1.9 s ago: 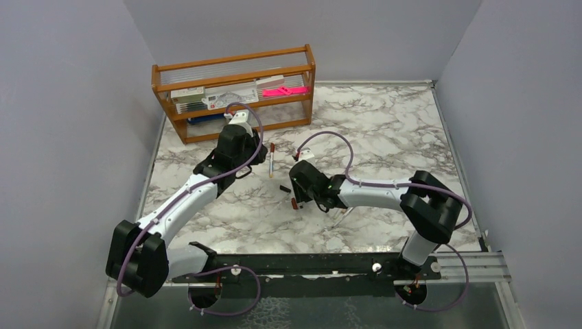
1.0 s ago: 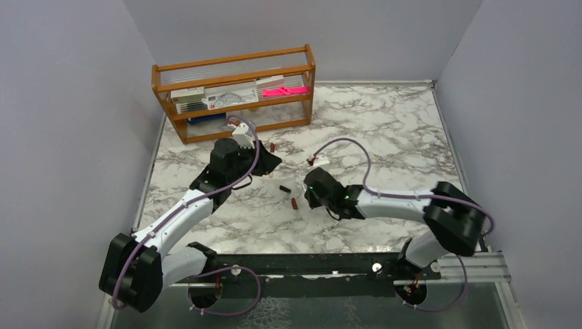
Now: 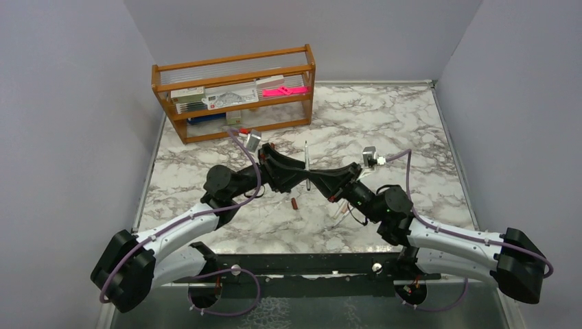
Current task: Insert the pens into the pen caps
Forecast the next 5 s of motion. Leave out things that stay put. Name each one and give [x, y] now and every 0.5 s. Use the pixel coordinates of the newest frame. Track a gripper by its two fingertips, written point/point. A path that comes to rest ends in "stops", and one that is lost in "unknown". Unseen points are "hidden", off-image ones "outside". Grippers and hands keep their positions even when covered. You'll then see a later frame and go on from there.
white pen with brown tip: [307, 166] [305, 168] [302, 162] [285, 172] [276, 173] [275, 174] [273, 175] [272, 176] [270, 173] stops
robot's left gripper: [309, 164]/[311, 171] [313, 166]/[313, 166] [310, 159]/[310, 159] [291, 167]/[291, 167] [282, 169]/[282, 170] [280, 171]/[281, 172] [279, 171]/[279, 172] [278, 172]/[279, 172] [274, 168]/[275, 168] stops
robot's right gripper: [307, 172]/[308, 171] [304, 175]/[305, 174] [305, 179]/[313, 174] [323, 196]/[333, 193] [313, 202]/[316, 201] [300, 207]/[301, 207] [289, 206]/[290, 205] [280, 202]/[285, 199] [284, 203]/[293, 196] [289, 201]/[290, 200] [282, 200]/[287, 196]

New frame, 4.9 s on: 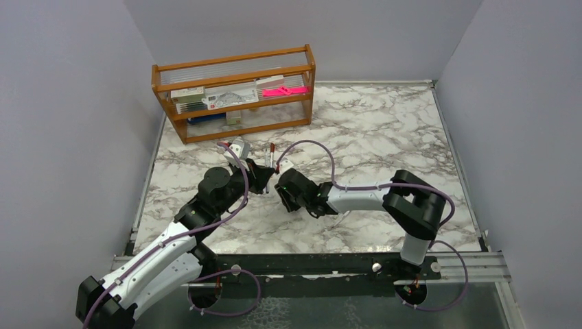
white pen with brown tip: [267, 172] [267, 173] [270, 175] [279, 180] [290, 183] [296, 186] stops
robot's left gripper: [273, 168]/[273, 168] [273, 168]/[273, 169] [274, 170]/[274, 170] [289, 179]/[290, 179] [302, 184]/[302, 184] stops
robot's right gripper: [284, 201]/[289, 197] [282, 198]/[285, 196] [285, 199]/[286, 199] [302, 169]/[303, 169] [301, 151]/[302, 151] [296, 148]/[297, 147] [294, 148]/[295, 148] [295, 150]/[296, 150] [296, 152]/[297, 152] [296, 147]/[297, 146] [295, 153]/[296, 153]

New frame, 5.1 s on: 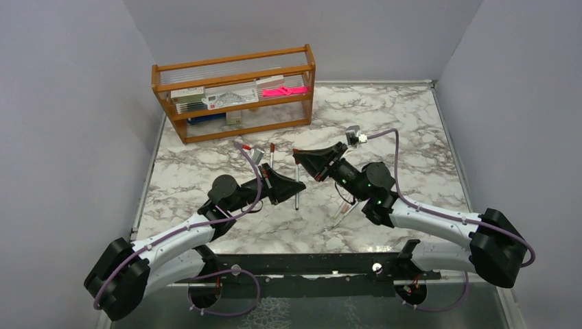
white pen with brown tip: [296, 185] [296, 185] [303, 184] [307, 183] [306, 181] [300, 170] [283, 168] [283, 166] [286, 169] [286, 169] hidden
brown pen cap: [296, 155] [297, 164] [307, 165] [313, 165] [308, 164] [301, 153] hidden hidden hidden hidden hidden
robot's left gripper: [305, 184]/[305, 184] [305, 183]/[305, 183] [311, 180]/[311, 181] [316, 179]/[317, 179] [313, 178]/[314, 179] [306, 168]/[307, 168] [285, 168]/[285, 168] [284, 168]/[285, 168] [283, 165]/[288, 165] [300, 172]/[305, 172] [295, 176]/[300, 176]
robot's right gripper: [295, 153]/[296, 153] [298, 160]/[299, 160] [307, 164]/[308, 163] [314, 163]/[314, 163] [308, 163]/[308, 162] [318, 170]/[324, 165] [330, 179]/[337, 178] [329, 187]/[336, 186] [340, 198]/[350, 200] [350, 204]/[361, 206] [351, 209]/[360, 210]

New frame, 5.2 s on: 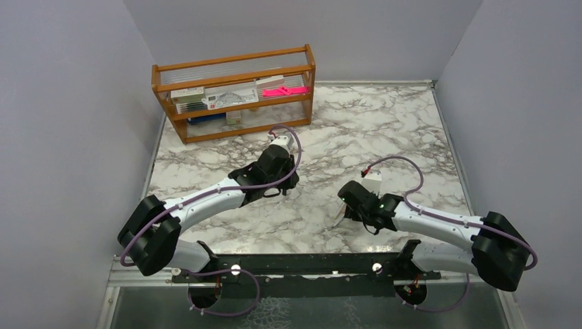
thin white pen with dark tip: [345, 215] [350, 214] [342, 201] [330, 194] [330, 194] [330, 195] [327, 197] [325, 197] [320, 192] [310, 190] [311, 195]
robot's left gripper: [294, 178]/[298, 178] [293, 180]/[297, 181] [300, 182]/[305, 183] [320, 183]/[326, 184] [325, 182]/[328, 183] [323, 182]/[330, 183] [325, 178]/[329, 178] [324, 180]/[328, 180] [324, 178]/[325, 178] [305, 184]/[305, 183] [295, 189]/[300, 182]
robot's right gripper: [348, 209]/[360, 211] [350, 210]/[354, 211] [344, 197]/[346, 197] [326, 185]/[327, 184] [325, 185]/[327, 184] [325, 187]/[326, 186] [320, 191]/[321, 189] [320, 189]/[321, 188] [323, 185]/[329, 182] [330, 186]/[338, 184] [321, 200]/[329, 197]

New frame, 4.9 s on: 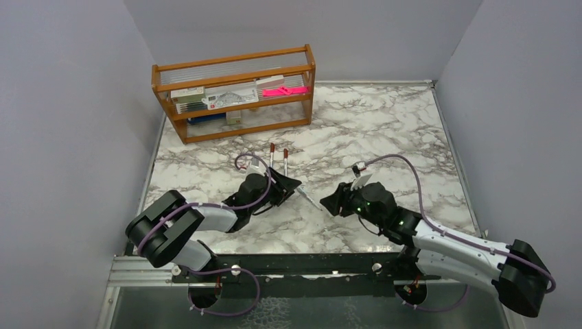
thin white pen with dark tip: [308, 198] [320, 184] [332, 178] [337, 180] [333, 184] [330, 186] [326, 187] [323, 185] [337, 186] stops
robot's left gripper: [295, 189]/[300, 181] [295, 172]/[304, 167] [331, 153]/[337, 155] [329, 165]/[334, 167] [325, 171]/[330, 173] [324, 170]/[330, 173] [314, 171]/[320, 174] [309, 175]/[315, 178] [304, 183]/[310, 185] [302, 183]/[317, 187] [314, 181]/[322, 184]
robot's right gripper: [321, 199]/[329, 197] [319, 197]/[321, 197] [332, 193]/[333, 193] [341, 200]/[342, 200] [340, 185]/[341, 185] [338, 181]/[339, 181] [329, 197]/[329, 197] [327, 185]/[327, 185] [318, 174]/[319, 175] [326, 168]/[327, 168] [351, 174]/[355, 175]

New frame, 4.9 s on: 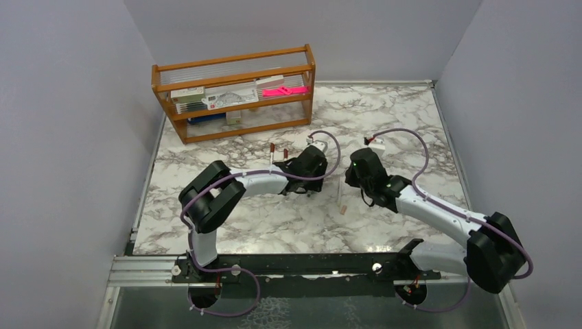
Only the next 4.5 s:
thin white pen with dark tip: [339, 186] [339, 186] [339, 186] [339, 186] [339, 186] [339, 186] [286, 169] [257, 166] [255, 170] [255, 171]
robot's left gripper: [311, 181]/[321, 184] [314, 182]/[315, 182] [312, 189]/[312, 189] [328, 186]/[328, 186] [330, 188]/[332, 190] [334, 186]/[335, 187] [290, 166]/[291, 166] [262, 165]/[263, 165] stops
robot's right gripper: [347, 172]/[351, 173] [354, 175]/[358, 176] [349, 181]/[354, 182] [329, 175]/[340, 175] [329, 176]/[330, 177] [327, 176]/[328, 176] [328, 175]/[335, 174] [278, 192]/[288, 189] [279, 189]/[281, 189] [280, 194]/[281, 194]

